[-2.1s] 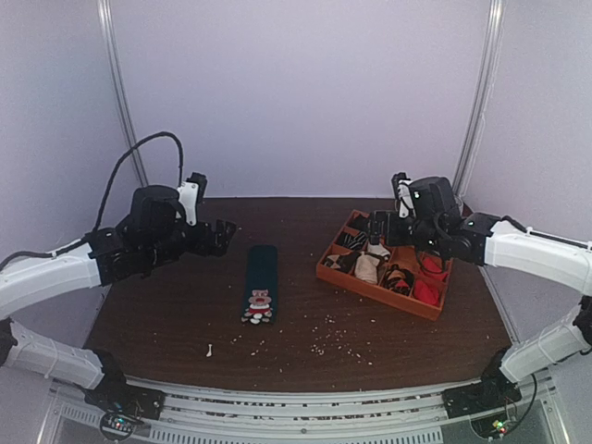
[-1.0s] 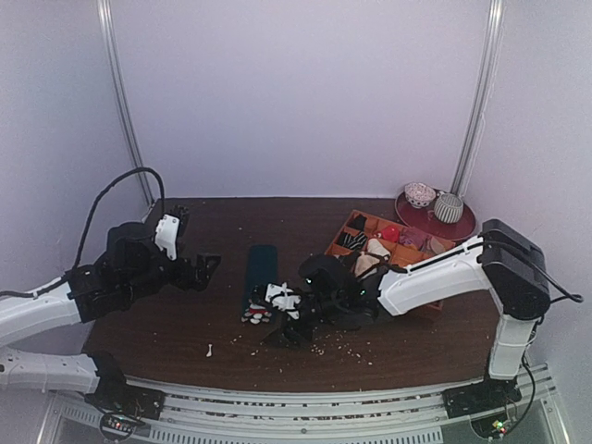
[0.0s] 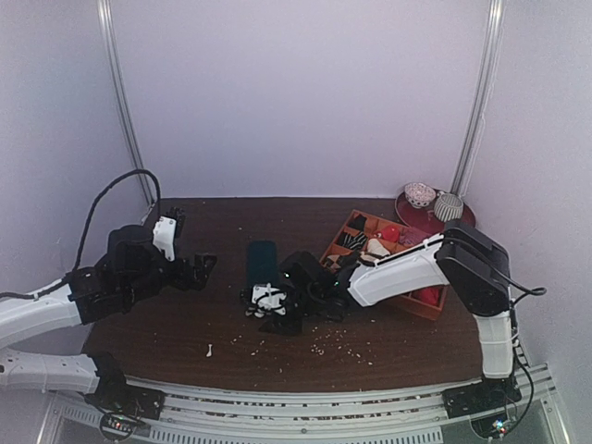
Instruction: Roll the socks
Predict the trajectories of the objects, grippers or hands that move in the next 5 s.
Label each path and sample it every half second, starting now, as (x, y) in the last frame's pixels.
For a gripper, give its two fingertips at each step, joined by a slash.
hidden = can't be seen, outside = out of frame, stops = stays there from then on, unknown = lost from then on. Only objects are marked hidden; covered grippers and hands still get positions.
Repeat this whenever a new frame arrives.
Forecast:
dark teal sock with cartoon figure: (261, 278) (261, 278) (262, 280) (265, 283) (283, 303) (289, 308) (290, 308) (290, 308) (288, 310) (282, 312) (281, 312)
left gripper: (216, 258)/(204, 286) (216, 259)/(204, 287) (216, 260)/(204, 289) (217, 264)/(204, 292) (240, 314)/(230, 329) (263, 339)/(254, 349) (280, 348)/(275, 360) (287, 344)/(284, 357) (287, 342)/(284, 349) (283, 345)/(281, 349) (282, 346)/(280, 351)
right gripper: (259, 328)/(278, 333) (261, 314)/(279, 318) (267, 315)/(282, 319) (269, 314)/(282, 319) (279, 338)/(289, 343) (283, 345)/(291, 349) (284, 345)/(292, 349) (285, 345)/(293, 349) (292, 338)/(299, 344) (300, 333)/(309, 342) (290, 349)/(308, 355)

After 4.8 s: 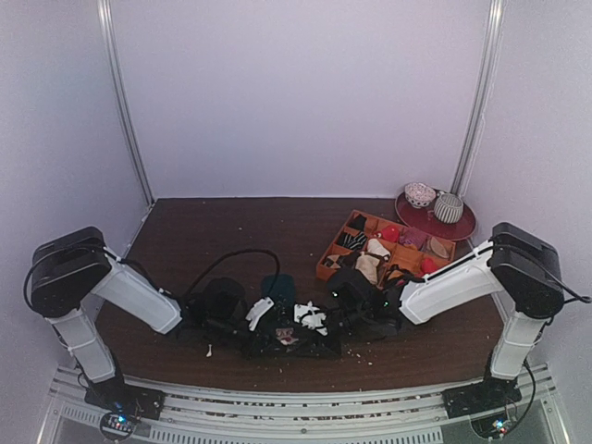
dark teal sock with cartoon figure: (281, 313) (279, 312) (288, 309) (295, 310) (295, 313) (290, 313) (285, 314) (282, 316) (282, 316) (282, 321) (286, 324)
left gripper: (282, 346)/(280, 351) (280, 347)/(279, 351) (272, 340)/(266, 350) (278, 341)/(270, 353) (285, 343)/(279, 357) (286, 344)/(281, 352) (282, 346)/(279, 351) (280, 347)/(278, 352) (280, 348)/(278, 352) (267, 337)/(261, 345) (262, 346)/(254, 359)
right gripper: (292, 350)/(311, 355) (286, 349)/(302, 353) (288, 341)/(299, 346) (290, 340)/(298, 344) (291, 341)/(298, 346) (294, 339)/(301, 345) (302, 346)/(313, 353) (301, 352)/(317, 359) (294, 353)/(311, 359) (289, 353)/(302, 359) (292, 350)/(300, 355)

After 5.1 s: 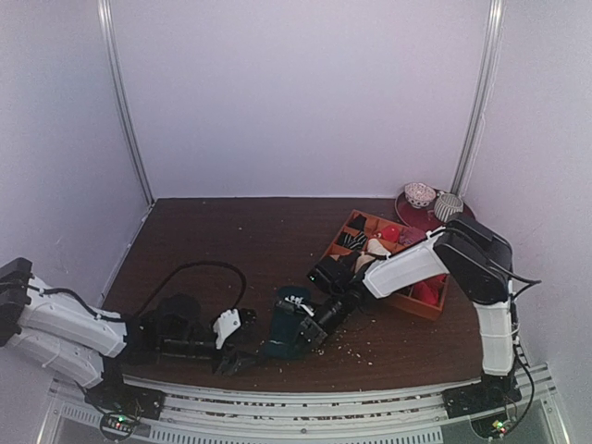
dark teal sock with cartoon figure: (288, 325) (290, 326) (291, 326) (285, 322) (291, 323) (292, 327) (290, 332) (283, 335) (286, 333) (290, 333) (301, 333)
left gripper: (263, 352)/(254, 365) (281, 354)/(273, 368) (284, 351)/(278, 362) (276, 348)/(272, 354) (279, 348)/(276, 353) (272, 341)/(265, 349) (259, 332)/(249, 342) (265, 344)/(255, 354) (280, 356)/(273, 367) (284, 354)/(279, 361) (294, 351)/(290, 358)
right gripper: (293, 349)/(301, 354) (294, 351)/(301, 356) (296, 351)/(303, 356) (308, 350)/(311, 361) (300, 359)/(313, 368) (295, 361)/(309, 368) (294, 359)/(305, 364) (285, 353)/(294, 359) (288, 351)/(296, 356) (289, 351)/(298, 356) (303, 352)/(309, 358)

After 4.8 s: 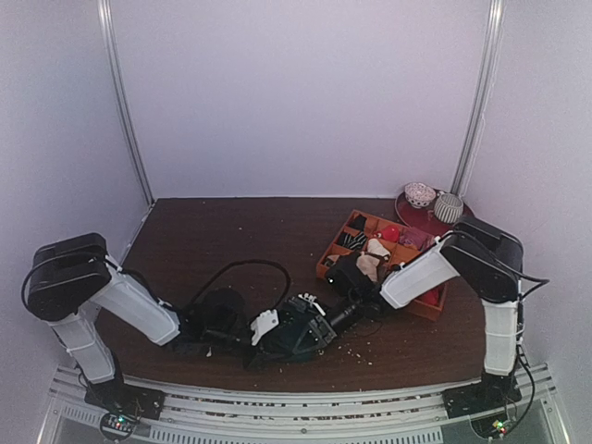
dark teal sock with cartoon figure: (295, 333) (310, 332) (308, 331) (309, 332) (306, 337) (301, 343) (301, 343) (305, 343) (303, 343) (302, 343) (298, 345)
left gripper: (289, 352)/(285, 360) (301, 350)/(298, 355) (300, 350)/(296, 355) (294, 349)/(290, 356) (287, 351)/(282, 360) (284, 357)/(281, 369) (292, 359)/(288, 372) (299, 361)/(295, 368) (293, 359)/(290, 365) (290, 357)/(286, 363) (283, 351)/(276, 358)
right gripper: (293, 351)/(302, 355) (315, 353)/(320, 362) (317, 360)/(334, 368) (315, 359)/(332, 370) (310, 362)/(324, 371) (304, 365)/(314, 370) (307, 364)/(315, 369) (315, 364)/(323, 370) (315, 369)/(330, 377) (312, 372)/(328, 382) (306, 368)/(323, 379)

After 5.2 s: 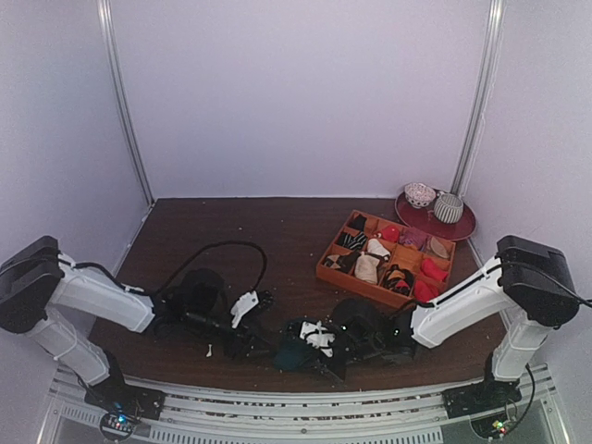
left gripper: (278, 347)/(269, 354) (280, 351)/(272, 362) (290, 357)/(286, 370) (297, 359)/(292, 366) (290, 354)/(286, 360) (288, 353)/(284, 361) (282, 354)/(278, 365) (279, 355)/(276, 368) (288, 352)/(284, 363) (294, 350)/(291, 356) (292, 347)/(288, 354)
right gripper: (304, 365)/(321, 375) (301, 362)/(311, 368) (299, 360)/(308, 365) (315, 356)/(318, 364) (315, 369)/(334, 379) (312, 367)/(329, 378) (309, 362)/(324, 373) (302, 357)/(311, 363) (308, 357)/(315, 363) (317, 358)/(325, 366) (319, 362)/(336, 372)

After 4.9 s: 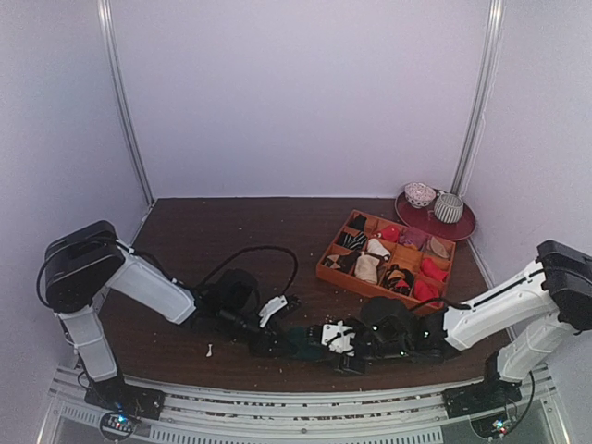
dark teal sock with cartoon figure: (303, 343) (302, 343) (297, 342) (300, 339) (301, 339) (303, 340) (306, 340) (306, 340) (305, 340) (315, 309) (349, 254)
left gripper: (292, 347)/(289, 353) (292, 348)/(288, 356) (281, 347)/(276, 358) (286, 345)/(281, 355) (295, 344)/(291, 352) (295, 344)/(292, 351) (297, 344)/(293, 351) (298, 344)/(294, 351) (297, 343)/(294, 351) (287, 324)/(281, 330) (274, 295)/(265, 302)
right gripper: (320, 362)/(337, 372) (313, 362)/(331, 373) (309, 355)/(325, 364) (304, 349)/(316, 354) (305, 349)/(317, 353) (307, 348)/(320, 353) (311, 333)/(332, 346) (308, 347)/(330, 356) (308, 347)/(323, 355) (316, 313)/(328, 322) (348, 258)/(358, 268)

